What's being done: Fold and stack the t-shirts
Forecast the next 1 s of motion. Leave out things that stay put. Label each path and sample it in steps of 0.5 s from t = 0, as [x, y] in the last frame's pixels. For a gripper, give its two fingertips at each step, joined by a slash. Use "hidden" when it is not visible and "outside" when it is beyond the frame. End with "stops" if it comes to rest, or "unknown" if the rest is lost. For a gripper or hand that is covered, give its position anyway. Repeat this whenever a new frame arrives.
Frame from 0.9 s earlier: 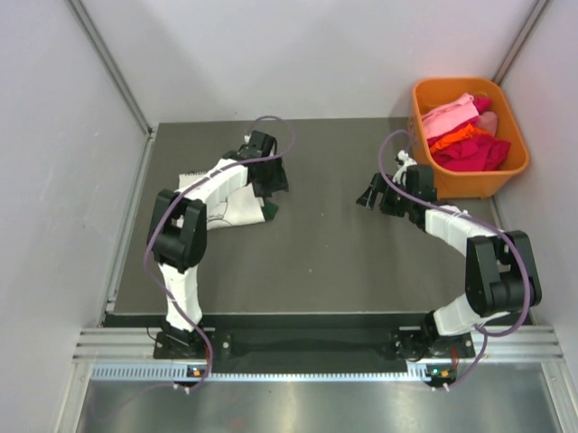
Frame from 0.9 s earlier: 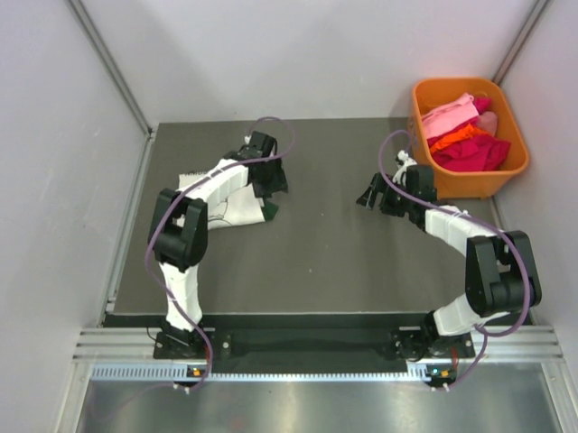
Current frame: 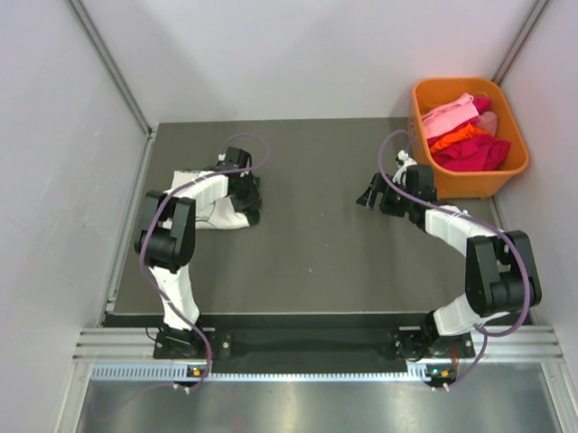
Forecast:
robot's left gripper: [249, 211]/[259, 207] [239, 210]/[264, 201] [229, 243]/[255, 240]
robot's right gripper: [357, 201]/[378, 206] [365, 192]/[389, 196] [382, 219]/[411, 219]

